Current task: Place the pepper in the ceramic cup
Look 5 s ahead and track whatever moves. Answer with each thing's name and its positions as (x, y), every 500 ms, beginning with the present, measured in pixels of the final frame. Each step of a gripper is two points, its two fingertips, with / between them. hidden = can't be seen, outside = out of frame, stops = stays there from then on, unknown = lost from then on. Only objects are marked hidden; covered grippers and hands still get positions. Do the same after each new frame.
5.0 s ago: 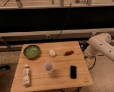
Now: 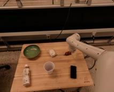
robot's right gripper: (74, 58)/(69, 50) (74, 58)/(68, 50) (73, 58)/(67, 50) (72, 58)/(67, 50) (72, 57)/(66, 50) (72, 57)/(66, 49) (72, 57)/(66, 49) (72, 56)/(66, 49) (72, 56)/(65, 48) stops

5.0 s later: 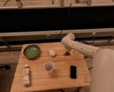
robot's right gripper: (72, 56)/(64, 48) (72, 55)/(64, 48) (72, 55)/(64, 48) (72, 55)/(64, 48) (72, 55)/(64, 49) (72, 55)/(64, 49) (73, 55)/(64, 49) (73, 57)/(64, 51) stops

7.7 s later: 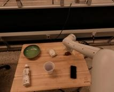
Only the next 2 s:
robot's right gripper: (73, 56)/(64, 51) (73, 56)/(64, 52) (73, 56)/(63, 52) (75, 55)/(66, 51) (76, 56)/(68, 50)

